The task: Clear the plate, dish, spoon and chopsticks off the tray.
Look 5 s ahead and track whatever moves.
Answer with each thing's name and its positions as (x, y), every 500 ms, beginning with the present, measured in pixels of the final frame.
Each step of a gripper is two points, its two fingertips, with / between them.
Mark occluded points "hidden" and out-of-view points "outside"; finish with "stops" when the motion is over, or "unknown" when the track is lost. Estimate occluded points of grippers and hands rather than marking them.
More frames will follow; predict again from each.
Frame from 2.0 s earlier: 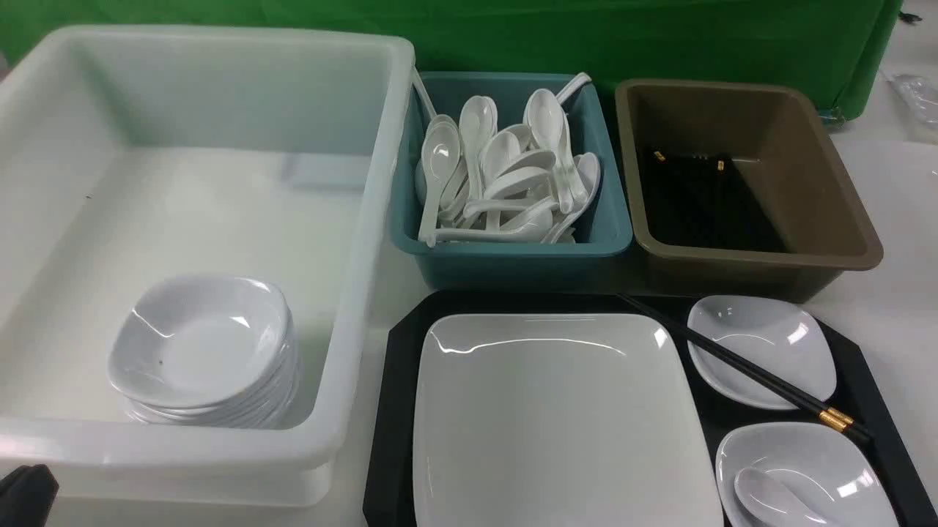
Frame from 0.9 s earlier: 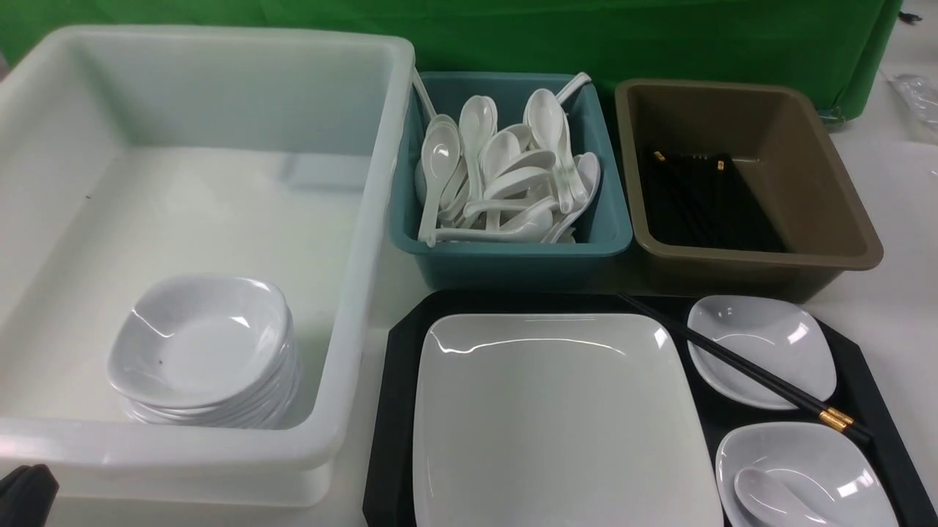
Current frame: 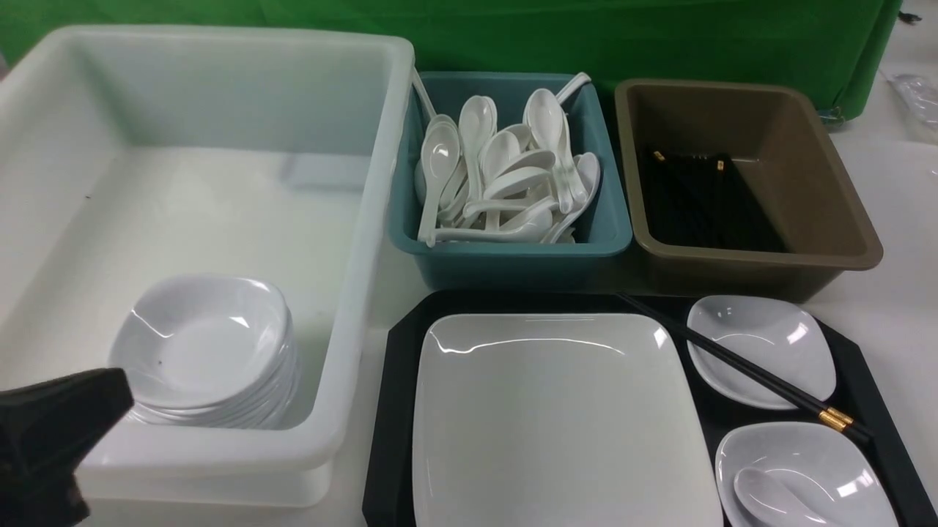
black chopsticks with gold bands: (753, 372) (753, 372) (753, 372) (753, 372) (753, 372) (758, 342) (765, 292) (742, 190) (724, 182) (739, 201) (739, 201)
robot's left gripper: (109, 394)/(111, 394) (242, 413)/(244, 415) (256, 413)/(258, 415) (283, 400)/(285, 402) (290, 391)/(291, 393) (289, 392)/(291, 394) (287, 390)/(289, 393) (265, 287)/(267, 290) (270, 305)/(272, 307) (287, 331)/(289, 333) (295, 345)/(297, 348)
robot's right gripper: outside outside (820, 430)/(839, 418) (778, 357)/(796, 346) (736, 372)/(762, 350) (738, 380)/(762, 359) (764, 378)/(771, 368) (746, 98)/(759, 95) (742, 113)/(793, 109) (843, 451)/(881, 426) outside/(863, 502)

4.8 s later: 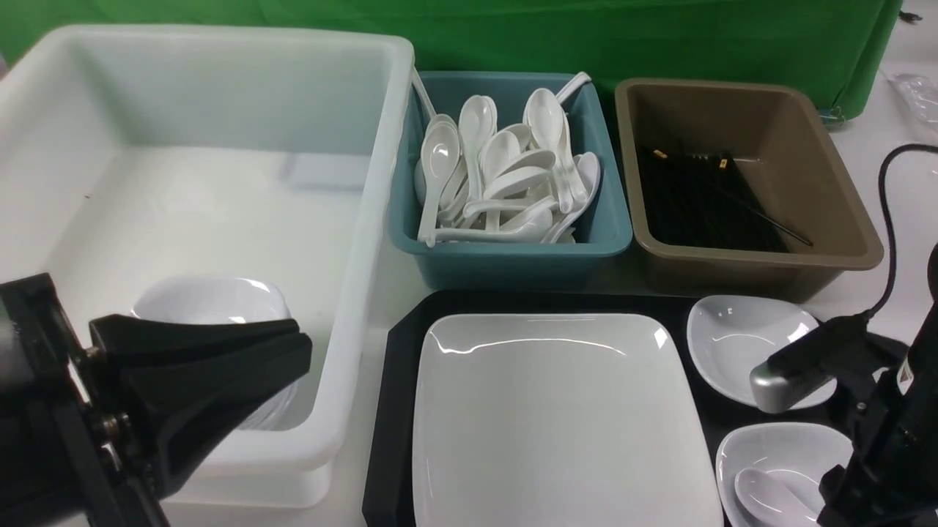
white soup spoon: (783, 502) (783, 502) (783, 498) (759, 325) (629, 233) (552, 180) stops
small white dish: (805, 486) (805, 486) (805, 486) (805, 486) (805, 486) (805, 486) (805, 486) (804, 484) (803, 475) (771, 377) (457, 253)
robot's left gripper: (295, 345)/(297, 347) (296, 348)/(298, 350) (301, 355)/(303, 358) (296, 348)/(298, 350) (286, 338)/(288, 341) (283, 343)/(285, 345) (284, 342)/(286, 345) (284, 342)/(286, 345) (294, 360)/(296, 363) (282, 343)/(284, 345) (21, 315)/(24, 317)
robot's right gripper: outside/(877, 511) outside/(855, 510) outside (765, 352)/(770, 348) (557, 110)/(574, 108) (631, 176)/(663, 161) outside/(807, 515) outside/(773, 516) outside (795, 453)/(801, 444) (462, 235)/(465, 224)

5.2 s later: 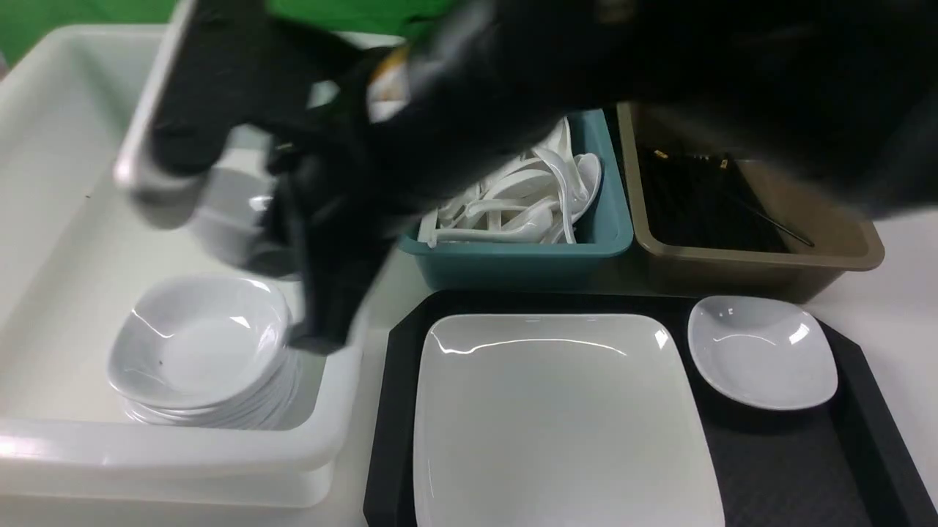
small white dish: (261, 212) (211, 303) (192, 338) stops
small white dish: (762, 351) hidden hidden (762, 351) (762, 351) (768, 348) (592, 320) (294, 275) (196, 326) stops
robot's left gripper: outside outside outside (63, 347)/(66, 349) (62, 342)/(65, 344) (67, 354)/(70, 356) (71, 366)/(74, 368) outside outside outside (317, 458)/(318, 461)
robot's right gripper: (261, 257)/(263, 246) (184, 356)/(185, 344) (274, 351)/(292, 282) (748, 347)/(761, 316) (745, 416)/(765, 377) (721, 412)/(733, 386) (744, 369)/(748, 363) (355, 293)/(357, 283) (185, 354)/(186, 342) (292, 339)/(312, 263) (746, 332)/(750, 324)

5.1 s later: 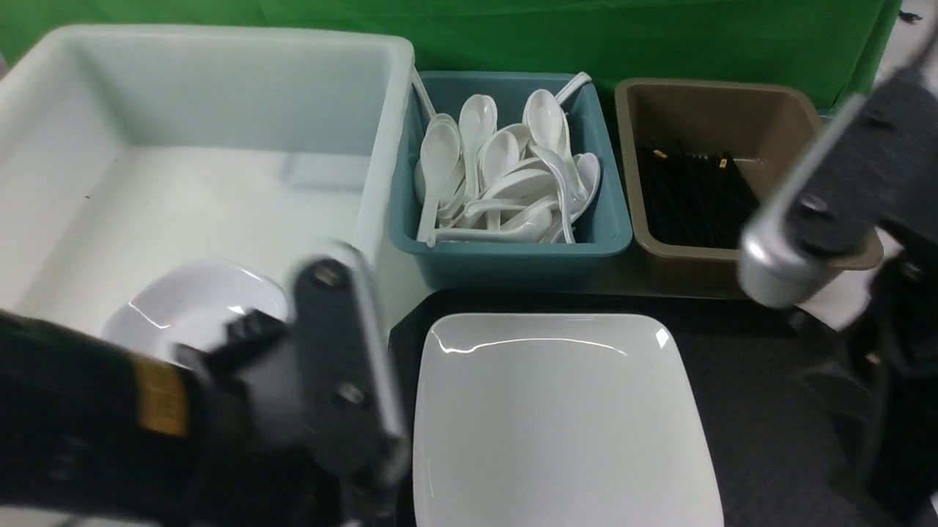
large white square plate: (563, 432) (563, 432) (563, 432) (566, 428) (574, 427) (577, 436) (482, 279) (285, 156) (186, 147) (175, 164) (173, 183)
robot's left gripper: (358, 486)/(359, 489) outside (463, 523)/outside (457, 502)/outside outside (496, 513)/(494, 518) (417, 374)/(417, 381) (208, 187)/(210, 192) (159, 166)/(161, 170) (190, 207)/(192, 211) (194, 205)/(200, 216)
robot's right gripper: (796, 371)/(801, 364) outside outside outside outside outside outside (834, 343)/(837, 341) (793, 375)/(796, 372) (800, 389)/(803, 386) (786, 417)/(789, 414)

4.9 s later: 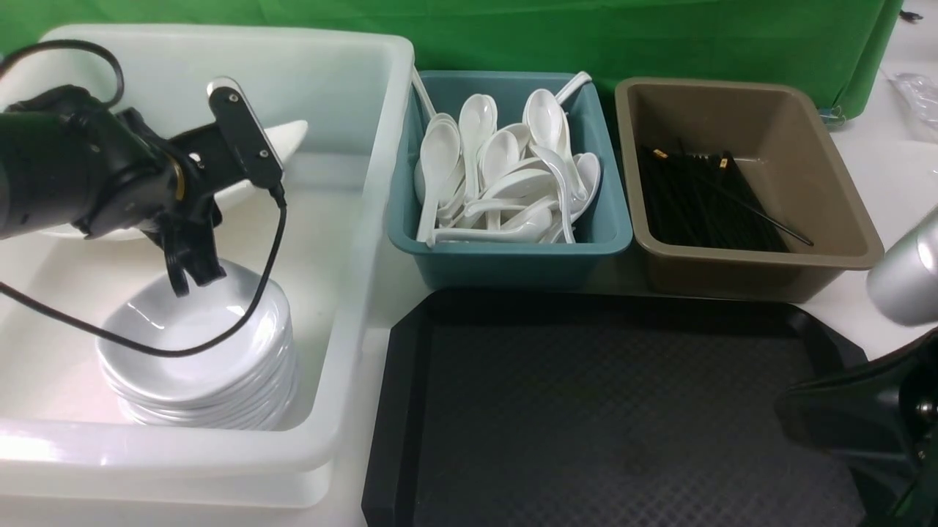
large white square plate: (173, 181) (174, 195) (179, 206) stops
robot's left gripper: (194, 208)/(198, 214) (190, 192)/(220, 237) (251, 105)/(290, 139) (230, 235)/(231, 236) (220, 389)/(221, 390) (236, 492)/(238, 494) (237, 502)/(238, 503) (237, 502)/(238, 503) (237, 502)/(238, 503) (139, 430)/(141, 431) (24, 483)/(26, 483)
robot's right gripper: (791, 409)/(793, 406) (769, 456)/(772, 452) (845, 483)/(849, 477) outside outside outside outside outside outside outside outside

